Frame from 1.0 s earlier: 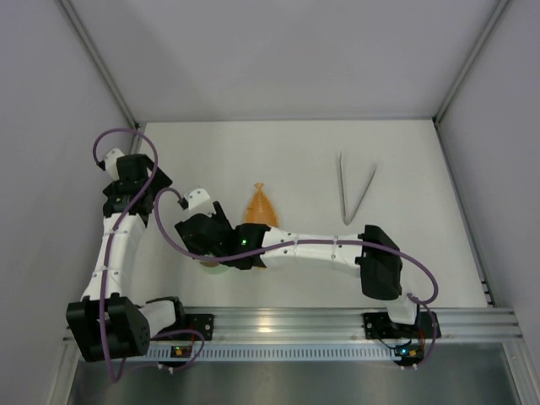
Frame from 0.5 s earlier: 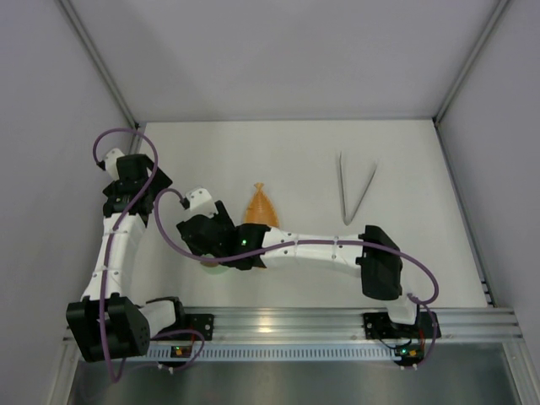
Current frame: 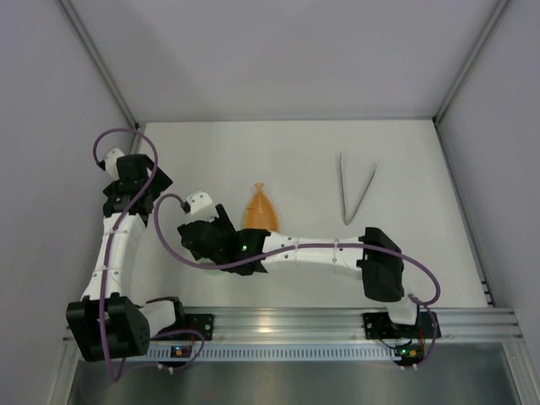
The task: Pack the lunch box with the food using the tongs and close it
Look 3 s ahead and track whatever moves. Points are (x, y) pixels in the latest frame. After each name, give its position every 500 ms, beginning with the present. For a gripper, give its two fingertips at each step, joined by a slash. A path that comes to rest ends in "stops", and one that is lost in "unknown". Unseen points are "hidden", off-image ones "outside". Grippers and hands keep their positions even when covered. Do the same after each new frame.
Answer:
left gripper: (170, 183)/(156, 196) (172, 183)/(157, 196) (172, 183)/(157, 196) (172, 183)/(157, 196) (175, 182)/(161, 195) (194, 175)/(184, 188) (211, 173)/(201, 188)
right gripper: (219, 230)/(202, 244) (221, 234)/(204, 245) (222, 234)/(205, 246) (225, 231)/(205, 247) (248, 215)/(225, 237) (336, 182)/(345, 193) (373, 168)/(391, 177)

